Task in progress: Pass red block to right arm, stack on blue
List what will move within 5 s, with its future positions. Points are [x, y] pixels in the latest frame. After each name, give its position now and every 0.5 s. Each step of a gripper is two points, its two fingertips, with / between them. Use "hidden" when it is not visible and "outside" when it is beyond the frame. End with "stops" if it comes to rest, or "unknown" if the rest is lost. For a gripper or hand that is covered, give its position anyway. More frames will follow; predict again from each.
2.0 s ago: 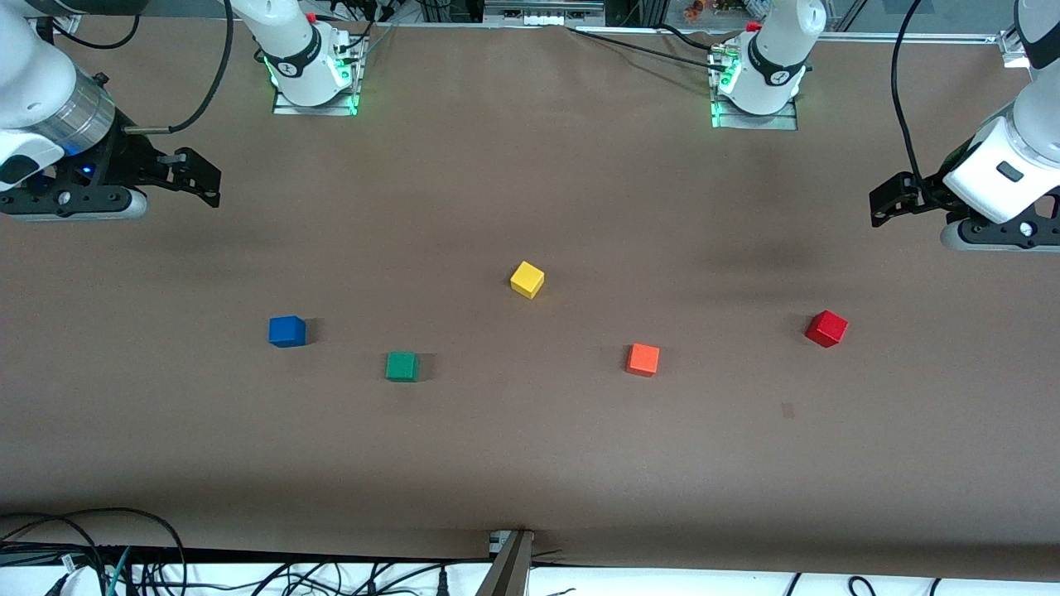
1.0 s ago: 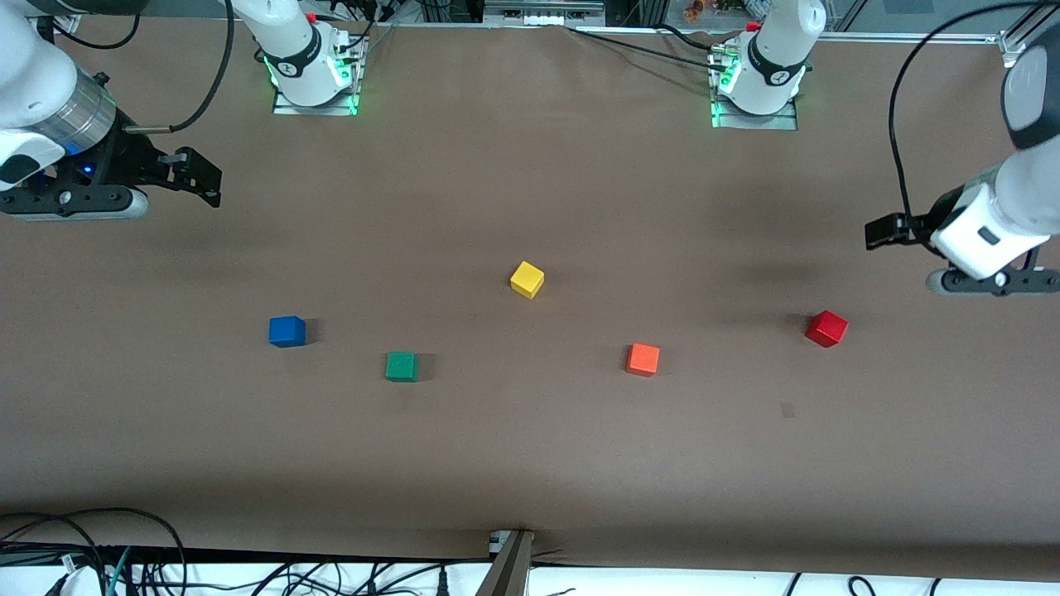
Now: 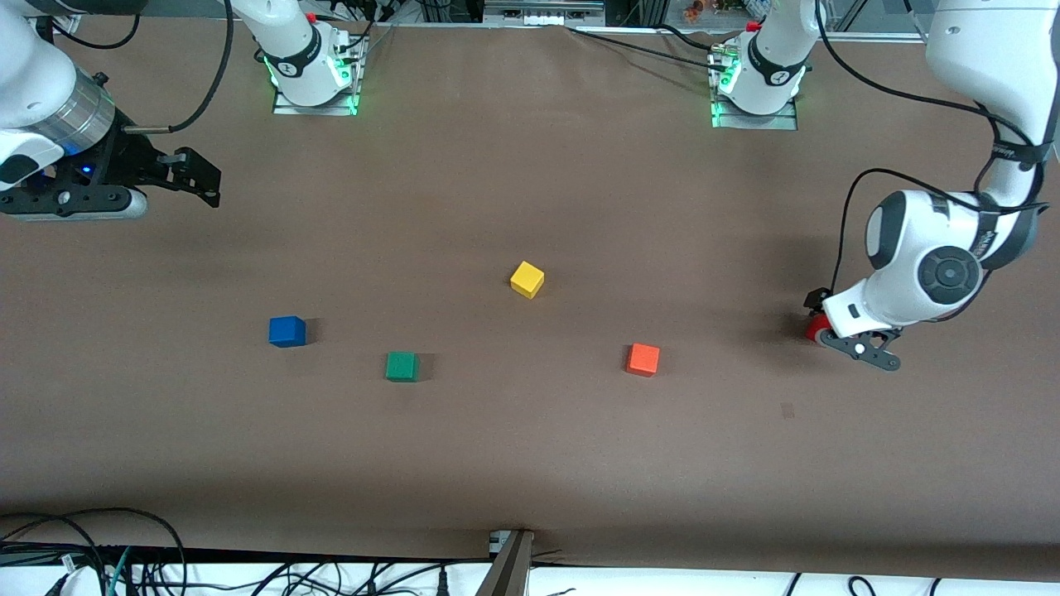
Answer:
red block: [826, 328] [826, 328] [826, 328] hidden hidden [751, 332] [679, 308] [614, 293] [556, 293] [511, 282] [513, 285]
robot's left gripper: [814, 312]/[860, 331] [812, 318]/[855, 339] [811, 320]/[846, 336] [805, 330]/[830, 343] [791, 323]/[818, 339] [746, 320]/[769, 341] [665, 289]/[679, 318] [606, 275]/[610, 308] [551, 277]/[551, 312] [505, 269]/[505, 305] [507, 271]/[507, 307]
robot's right gripper: [146, 204]/[213, 203] [146, 204]/[213, 203] [144, 205]/[211, 203] [144, 205]/[211, 204] [144, 205]/[211, 204] [144, 205]/[212, 203] [176, 229]/[241, 226] [201, 239]/[265, 221] [243, 235]/[299, 206] [317, 246]/[353, 220] [376, 265]/[388, 251]

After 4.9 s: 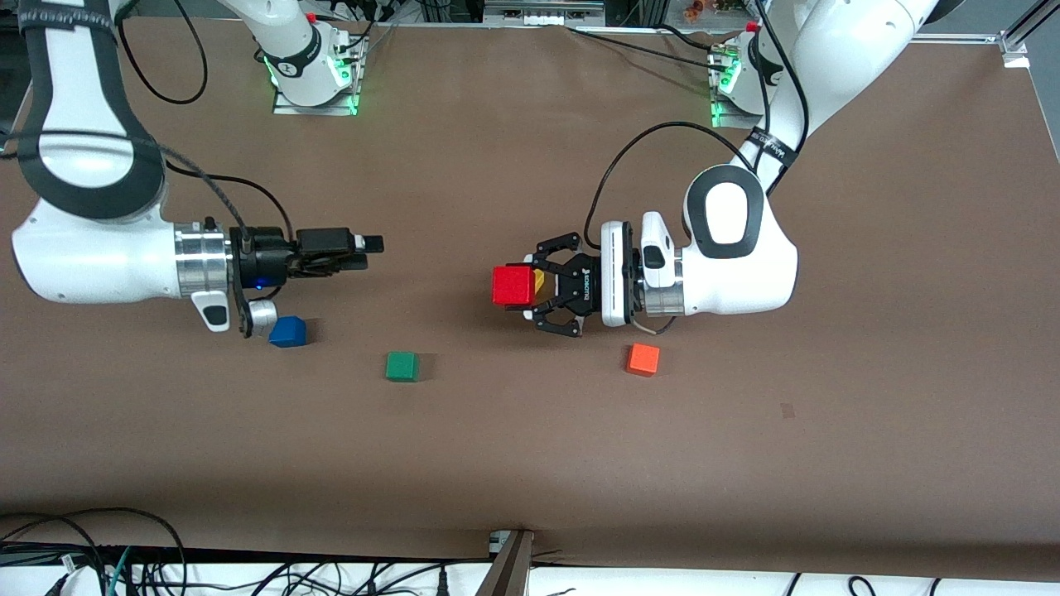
red block: [513, 285] [513, 285] [513, 285] [513, 285] [513, 285] [513, 285] [513, 285] [518, 285] [517, 283] [506, 291] [456, 292]
robot's left gripper: [507, 271]/[507, 307] [507, 271]/[507, 308] [507, 272]/[507, 308] [507, 271]/[507, 308] [507, 271]/[507, 308] [507, 271]/[507, 308] [507, 271]/[507, 307] [507, 267]/[507, 311] [508, 253]/[507, 315] [509, 252]/[509, 316] [542, 270]/[545, 334]
robot's right gripper: [367, 260]/[383, 244] [423, 295]/[420, 293] [490, 304]/[490, 302] [501, 305]/[500, 303] [502, 305]/[501, 305] [507, 302]/[506, 302] [512, 301]/[512, 300] [514, 301]/[514, 300] [515, 299]/[514, 298] [505, 305]/[503, 304] [458, 309]/[457, 306]

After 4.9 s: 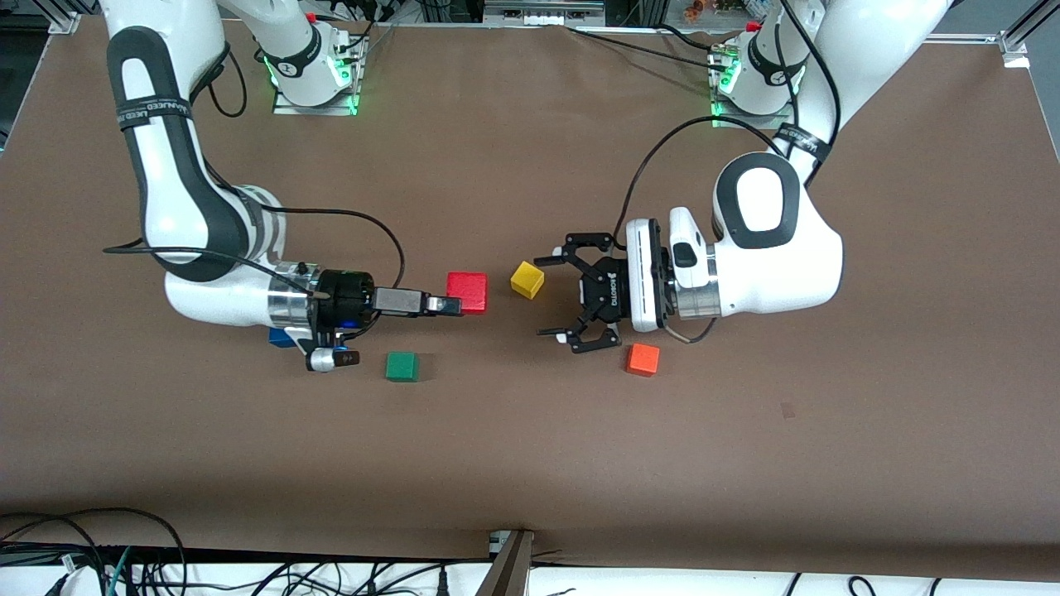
red block: [467, 293] [407, 288] [330, 291] [258, 298] [258, 319] [268, 323] [278, 326] stops
robot's left gripper: [535, 265]/[537, 330] [575, 289]/[583, 351] [639, 301]/[652, 360] [748, 280]/[767, 333] [805, 280]/[850, 314] [851, 267]/[916, 276] [898, 242]/[969, 244] [878, 211]/[946, 212] [872, 193]/[940, 195] stops
robot's right gripper: [468, 308]/[465, 305] [400, 306]/[410, 299] [318, 307]/[341, 297] [239, 314]/[267, 306] [239, 332]/[267, 327] [247, 342]/[274, 339] [259, 337]/[285, 335] stops

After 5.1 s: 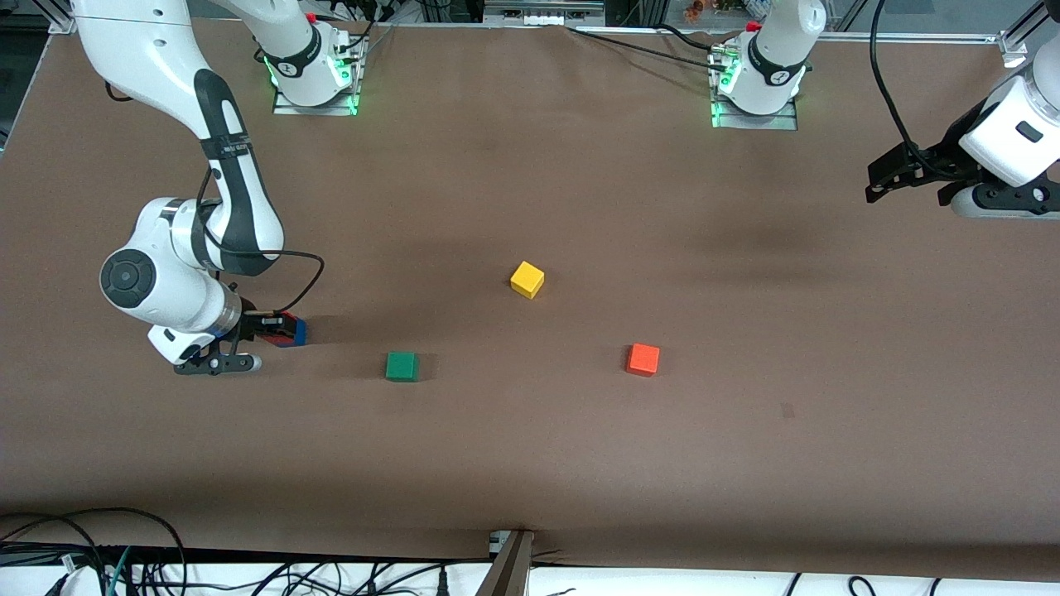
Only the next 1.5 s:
robot's right gripper: [252, 337]/[288, 335] [237, 340]/[284, 338] [202, 309]/[253, 307] [156, 229]/[212, 225]

